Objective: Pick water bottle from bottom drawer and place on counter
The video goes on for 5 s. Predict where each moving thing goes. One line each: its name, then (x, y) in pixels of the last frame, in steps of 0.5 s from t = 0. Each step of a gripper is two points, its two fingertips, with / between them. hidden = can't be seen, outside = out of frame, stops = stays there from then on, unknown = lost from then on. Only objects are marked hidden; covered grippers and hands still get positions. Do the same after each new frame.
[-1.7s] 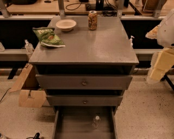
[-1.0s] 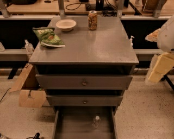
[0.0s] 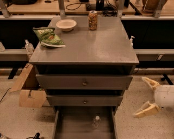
robot gripper with yellow fingers: (142, 78)/(134, 116) (146, 79)/(136, 117) (148, 79)/(137, 117) (139, 89)/(128, 126) (133, 98)/(122, 132) (128, 104)/(117, 135) (123, 108)/(112, 137) (120, 108)/(110, 136) (112, 107)/(104, 134) (109, 107)/(102, 133) (105, 107)/(99, 132)

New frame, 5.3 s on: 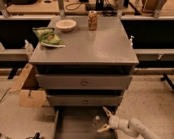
clear plastic water bottle: (96, 122) (96, 122) (96, 122) (96, 122) (100, 118) (106, 115) (115, 102) (119, 82) (120, 72) (121, 66) (122, 51)
robot gripper with yellow fingers: (103, 107)/(97, 131) (100, 109)/(95, 131) (97, 112)/(93, 131) (96, 114)/(93, 126) (99, 112)/(97, 121) (105, 107)/(102, 117) (116, 93)/(110, 103) (119, 73)/(113, 83) (120, 62)/(114, 72) (120, 56)/(114, 65) (122, 41)/(116, 50)

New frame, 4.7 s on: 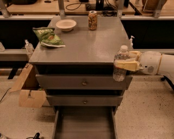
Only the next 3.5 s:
clear plastic water bottle: (121, 64) (122, 44) (121, 25) (114, 24) (111, 28) (110, 32) stops
robot gripper with yellow fingers: (120, 54)/(114, 63) (122, 35)/(116, 43) (121, 17)/(115, 22) (114, 16)/(108, 21) (111, 21)/(105, 26) (110, 26)/(105, 31) stops

